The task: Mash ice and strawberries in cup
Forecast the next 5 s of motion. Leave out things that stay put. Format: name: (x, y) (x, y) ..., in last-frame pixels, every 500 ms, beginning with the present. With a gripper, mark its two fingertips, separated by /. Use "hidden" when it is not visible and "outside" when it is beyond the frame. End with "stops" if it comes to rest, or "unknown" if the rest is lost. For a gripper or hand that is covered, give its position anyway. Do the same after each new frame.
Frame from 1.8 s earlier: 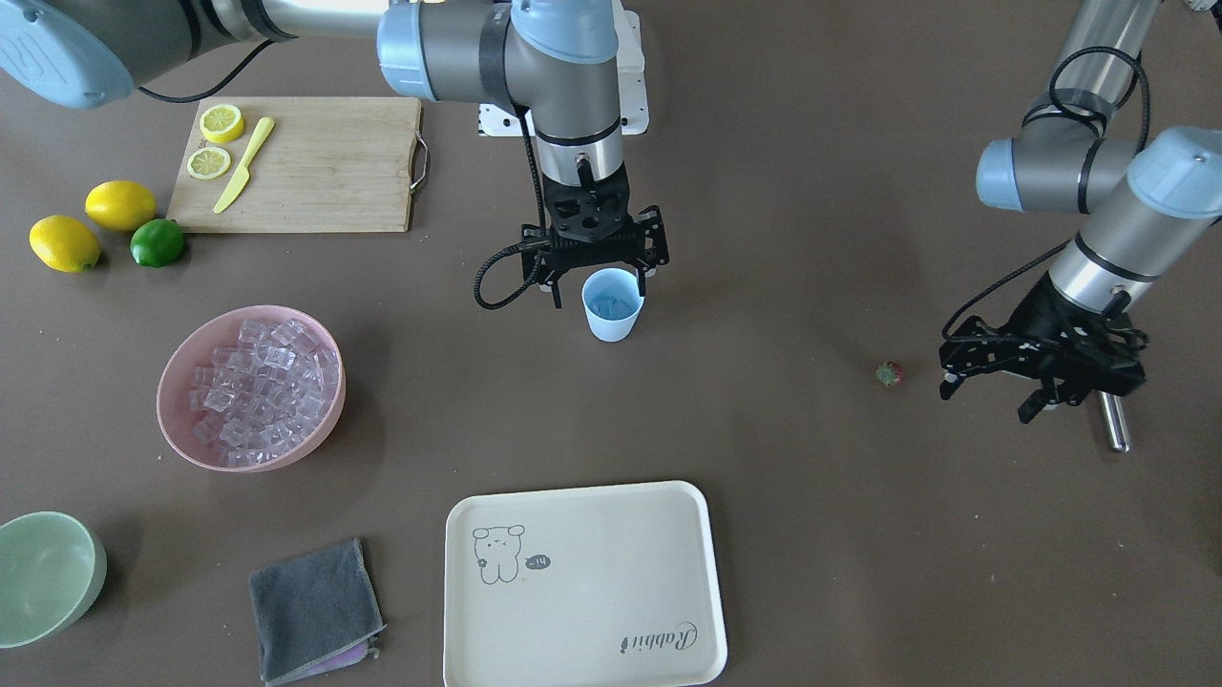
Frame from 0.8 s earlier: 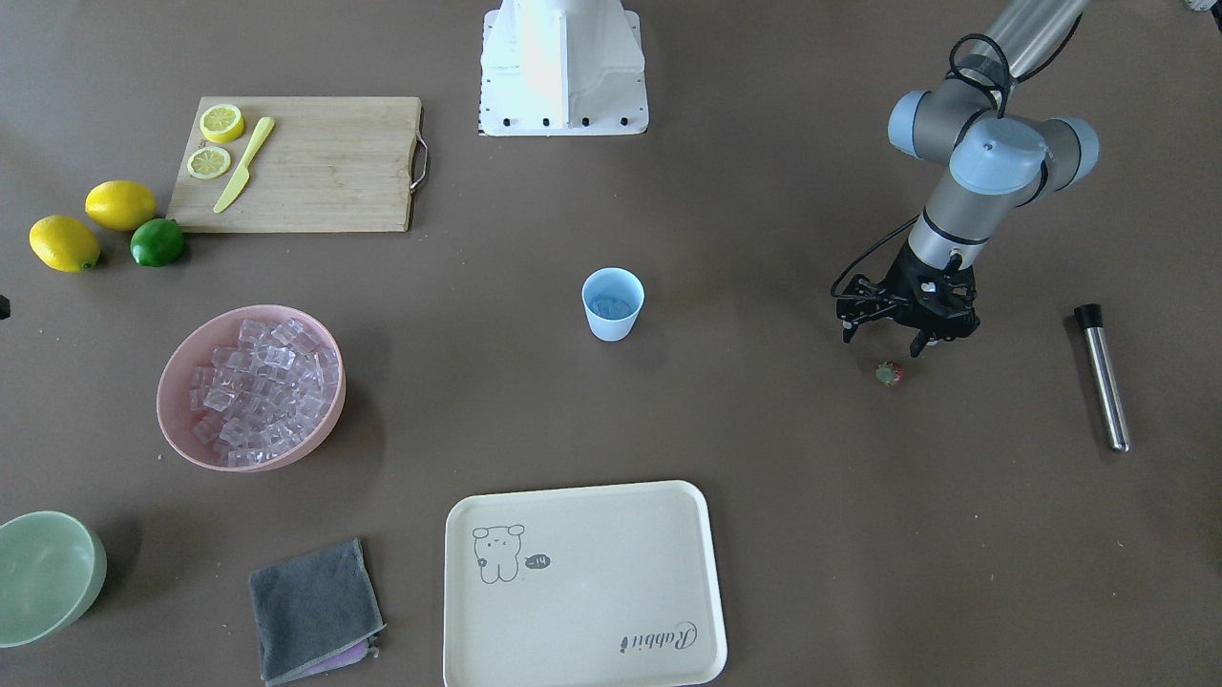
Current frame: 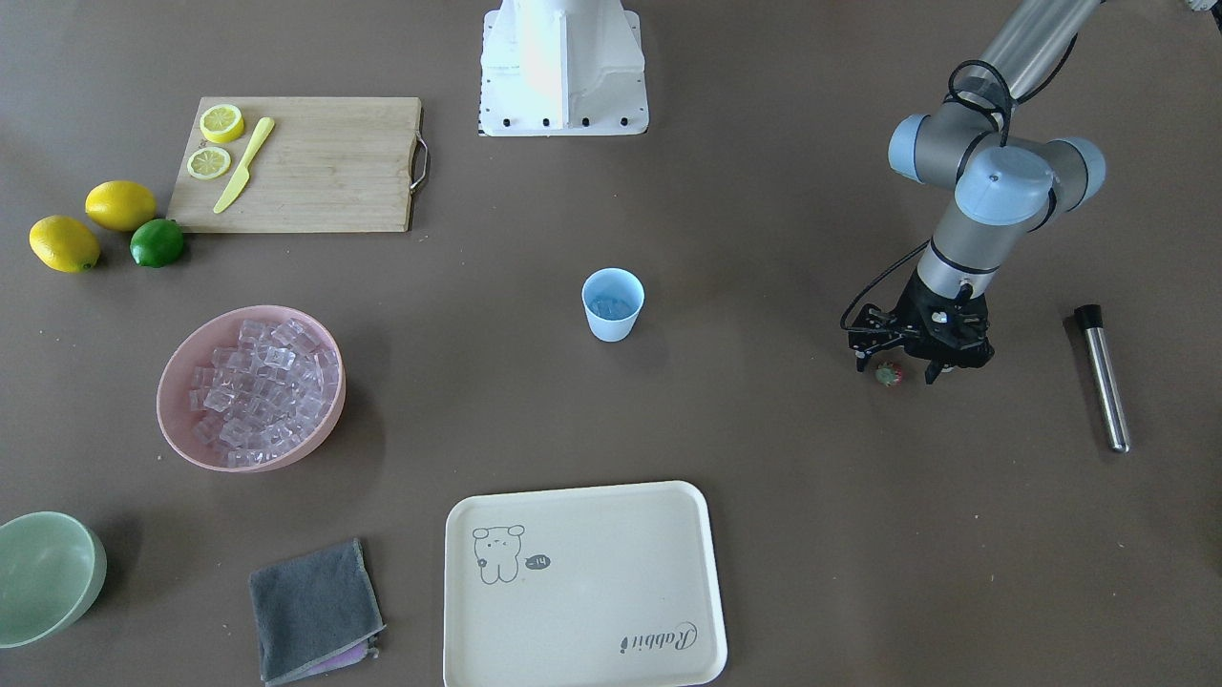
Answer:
small red strawberry: (890, 374) (891, 377) (877, 375) (740, 328) (630, 286) (611, 262) (616, 271) (625, 290) (622, 298) (620, 306) (619, 309)
robot's left gripper: (921, 379)/(858, 368) (905, 383)/(869, 376) (891, 386)/(867, 382) (794, 356)/(767, 353) (625, 284)/(599, 282) (603, 257)/(578, 257) (632, 274)/(606, 276) (639, 290)/(614, 291) (667, 288)/(604, 290) (897, 361)/(818, 357) (1108, 425)/(1031, 417)

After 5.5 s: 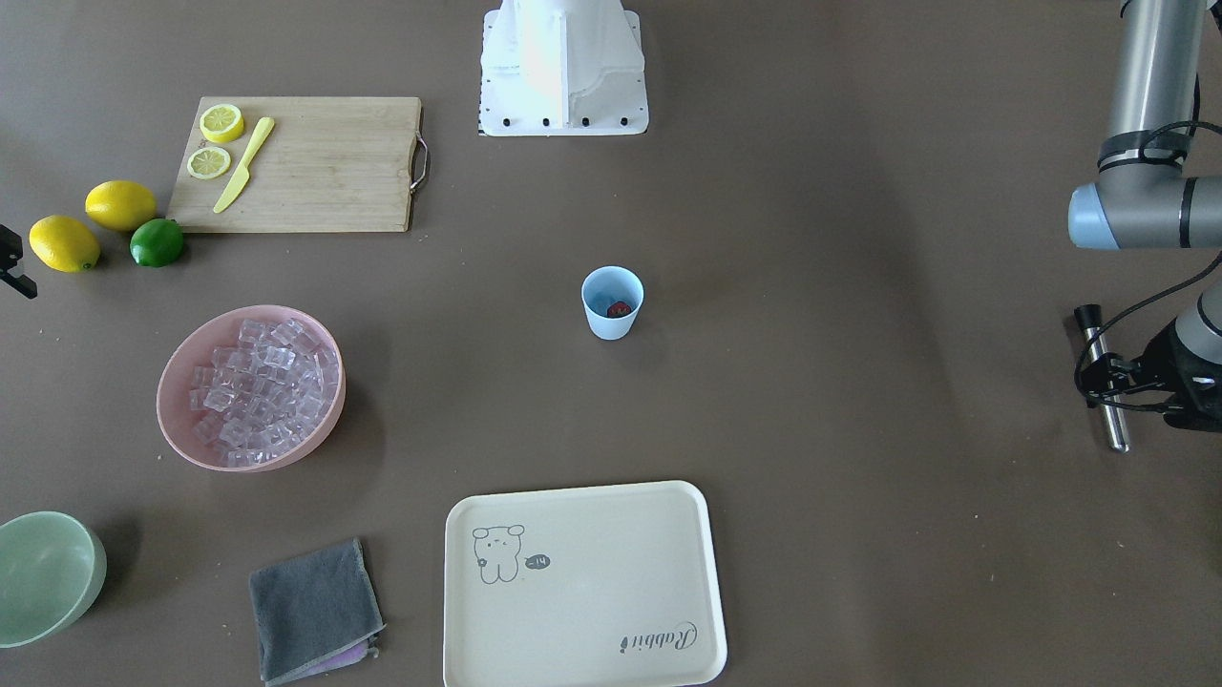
steel muddler with black tip: (1102, 378) (1102, 378) (1105, 378) (1109, 379) (1113, 380) (1098, 409) (1081, 439) (1023, 441) (842, 361) (709, 301) (659, 280)
robot's left gripper: (1159, 409)/(1086, 402) (1159, 392)/(1092, 387) (1131, 393)/(1103, 390) (1121, 394)/(1102, 392) (1133, 395)/(1086, 390) (1115, 397)/(1094, 395) (1102, 432)/(1080, 429) (1083, 479)/(1058, 479) (927, 406)/(898, 404) (696, 271)/(668, 266) (653, 255)/(628, 251)
robot's right gripper: (28, 294)/outside (52, 297)/outside (48, 294)/outside (46, 294)/outside (44, 297)/outside (43, 298)/outside (45, 297)/outside (46, 296)/outside (39, 276)/outside (17, 265)/outside outside

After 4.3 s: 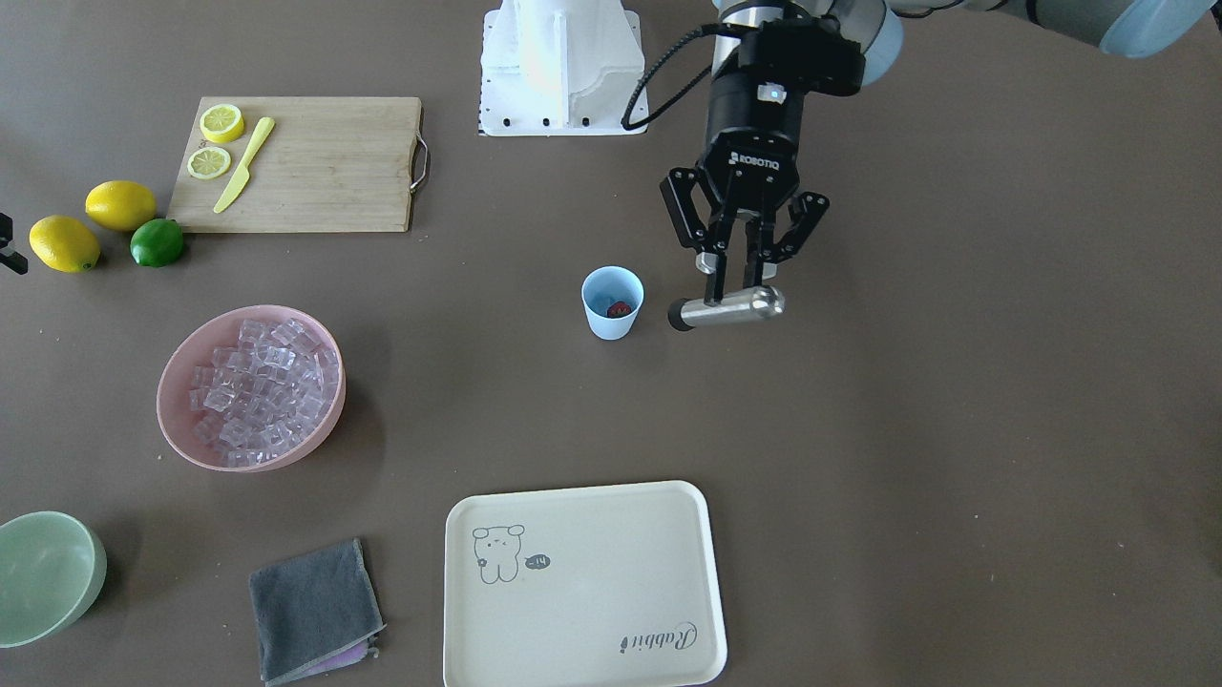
steel muddler with black tip: (727, 309) (677, 288) (631, 268) (626, 256) (621, 244) (620, 245) (624, 267) (699, 300) (837, 345) (975, 389) (1085, 375)
robot's left gripper: (760, 313)/(730, 309) (650, 245)/(624, 240) (650, 269)/(627, 265) (649, 275)/(626, 272) (637, 232)/(613, 226) (638, 256)/(615, 251) (642, 274)/(620, 270) (644, 278)/(622, 274) (707, 345)/(682, 339) (968, 413)/(946, 411) (1105, 381)/(1084, 380)
robot's right gripper: (22, 269)/outside outside outside outside outside outside outside outside outside outside outside

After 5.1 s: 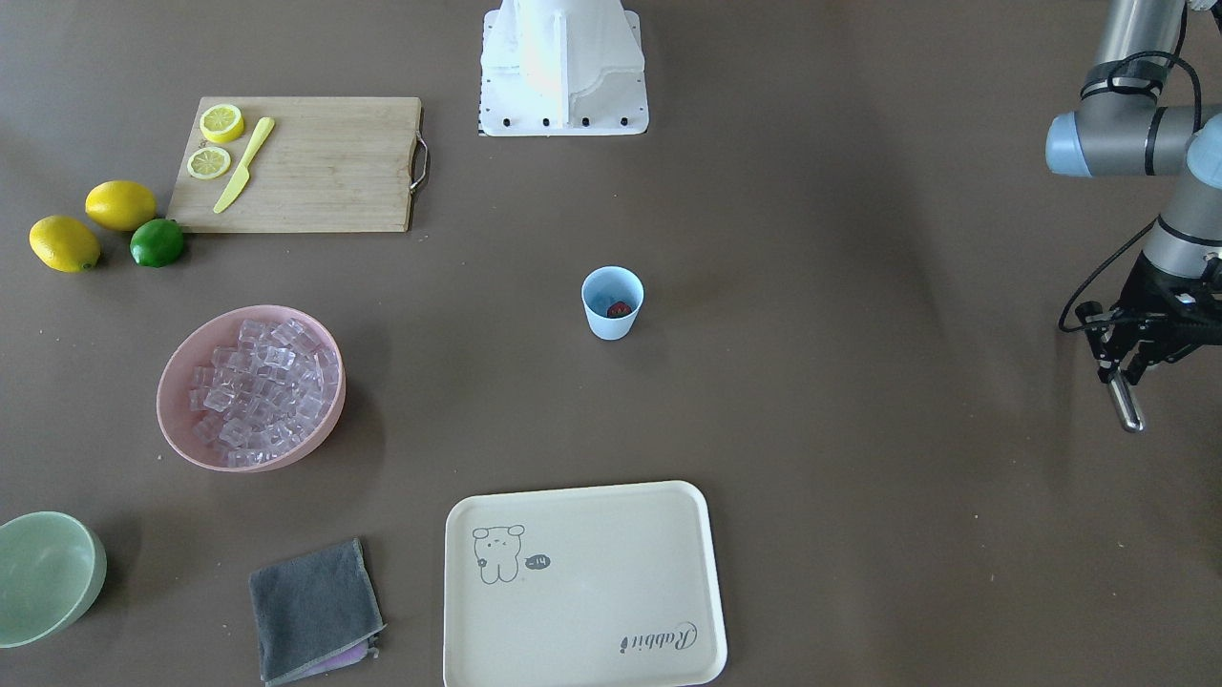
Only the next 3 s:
robot's left gripper: (1120, 380)/(1098, 379) (1139, 376)/(1112, 373) outside/(1196, 355) outside outside outside outside

